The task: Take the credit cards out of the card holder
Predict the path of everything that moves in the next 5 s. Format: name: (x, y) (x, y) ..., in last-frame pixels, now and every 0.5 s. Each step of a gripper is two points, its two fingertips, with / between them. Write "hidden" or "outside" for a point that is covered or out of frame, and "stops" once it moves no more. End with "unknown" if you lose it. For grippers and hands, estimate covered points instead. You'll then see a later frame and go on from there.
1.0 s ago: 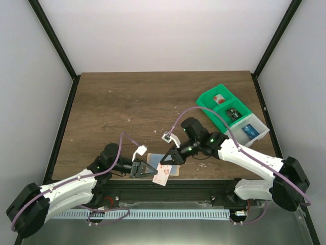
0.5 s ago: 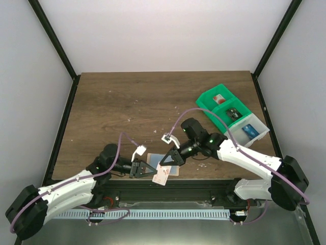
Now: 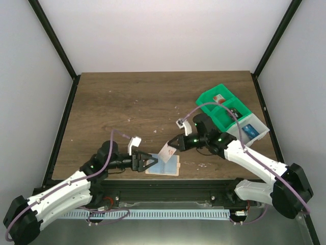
pale pink credit card: (167, 152) (186, 118) (200, 106) hidden hidden hidden (209, 105) stops
robot's left gripper: (152, 157)/(158, 162) (146, 140)/(157, 145) (141, 139)/(155, 145) (139, 138)/(152, 144) (139, 138)/(152, 144) (139, 138)/(152, 144) (139, 138)/(152, 144) (139, 139)/(154, 144) (142, 153)/(156, 154) (150, 162)/(160, 160) (150, 162)/(160, 158)
robot's right gripper: (168, 144)/(168, 144) (190, 112)/(190, 112) (209, 97)/(209, 97) (215, 91)/(215, 91) (217, 95)/(217, 95) (215, 95)/(216, 97) (214, 99)/(215, 99) (212, 93)/(213, 95) (199, 107)/(202, 109) (176, 155)/(179, 156) (174, 164)/(175, 164)

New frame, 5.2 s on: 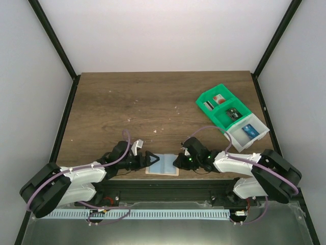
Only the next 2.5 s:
robot's left gripper: (149, 162)/(159, 159) (157, 165)/(160, 163) (156, 162)/(160, 161) (140, 141)/(153, 139) (130, 122)/(144, 123) (124, 118)/(137, 121)
robot's right gripper: (173, 163)/(175, 164) (173, 163)/(173, 163) (173, 162)/(174, 162) (180, 147)/(185, 147) (186, 125)/(203, 125) (192, 121)/(210, 122)

